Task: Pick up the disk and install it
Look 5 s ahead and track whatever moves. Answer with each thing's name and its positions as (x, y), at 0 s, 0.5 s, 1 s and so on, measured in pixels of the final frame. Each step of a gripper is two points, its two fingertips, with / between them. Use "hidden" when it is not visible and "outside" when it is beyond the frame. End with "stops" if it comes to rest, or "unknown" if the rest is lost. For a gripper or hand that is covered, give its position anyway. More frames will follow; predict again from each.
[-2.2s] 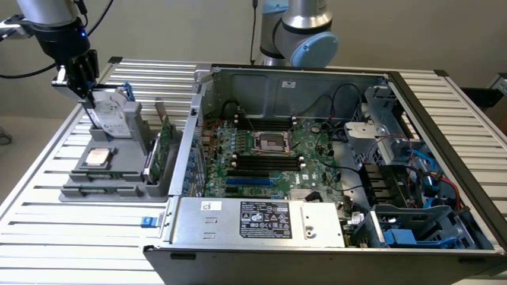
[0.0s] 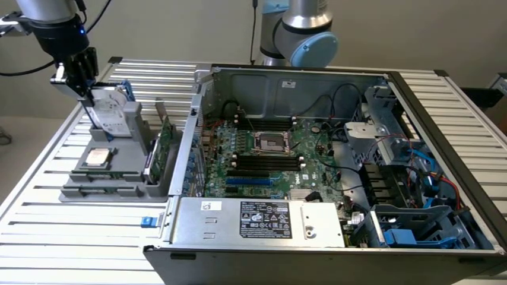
hard disk in blue caddy: (113, 112) (112, 111) (111, 107) (109, 103) (107, 97) (103, 89) (100, 79) (98, 69) (100, 60) (104, 52) (110, 44)
gripper: (95, 98)/(90, 105) (94, 96)/(89, 103) (92, 93)/(88, 100) (90, 89)/(85, 96) (87, 83)/(82, 90) (83, 76)/(78, 82) (78, 66)/(73, 72) (74, 55)/(68, 62) (76, 45)/(70, 51) (81, 35)/(75, 41) (86, 25)/(80, 31)

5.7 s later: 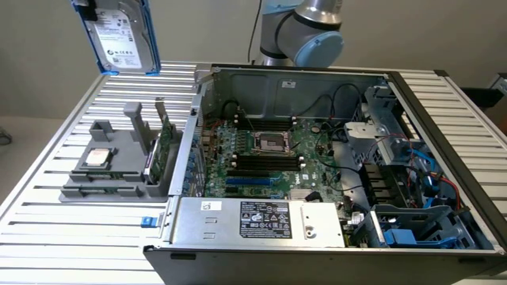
hard disk in blue caddy: (118, 33) (129, 29) (139, 24) (150, 21) (161, 19) (173, 19) (186, 18) (200, 19) (209, 21) (215, 21) (220, 22)
gripper: (96, 13)/(90, 19) (104, 6)/(98, 11) (114, 2)/(109, 7) outside/(122, 5) outside/(134, 4) outside/(146, 3) outside/(160, 2) outside/(174, 4) outside/(183, 5) (190, 1)/(188, 7) (195, 2)/(193, 8)

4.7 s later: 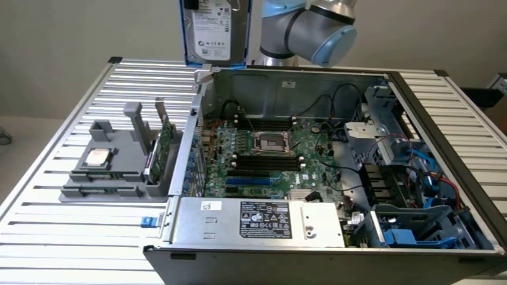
hard disk in blue caddy: (217, 21) (223, 23) (228, 24) (234, 25) (244, 28) (256, 32) (269, 35) (282, 37) (295, 40) (308, 43) (318, 44)
gripper: (192, 1)/(190, 7) (197, 3)/(196, 9) (202, 4)/(201, 11) (209, 6)/(208, 12) (218, 9)/(218, 16) (230, 12)/(230, 19) (243, 15)/(243, 22) (256, 18)/(257, 25) (269, 20)/(271, 28) (282, 23)/(284, 31) (293, 26)/(297, 34)

